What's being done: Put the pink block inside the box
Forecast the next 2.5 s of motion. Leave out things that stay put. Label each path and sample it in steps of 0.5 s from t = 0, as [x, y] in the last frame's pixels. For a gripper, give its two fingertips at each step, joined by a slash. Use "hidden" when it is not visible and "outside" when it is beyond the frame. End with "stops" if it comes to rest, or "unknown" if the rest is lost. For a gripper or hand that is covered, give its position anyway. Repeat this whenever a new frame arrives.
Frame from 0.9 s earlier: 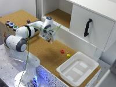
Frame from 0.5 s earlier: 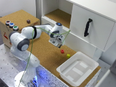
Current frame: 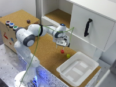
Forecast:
pinkish-red block: [62, 51] [62, 51] [62, 51] [62, 51] [63, 50] [66, 48]
gripper: [64, 47]/[58, 45] [67, 48]/[60, 47] [66, 48]/[60, 48] [64, 50]/[60, 49] [65, 49]/[62, 48] [68, 47]/[66, 46]

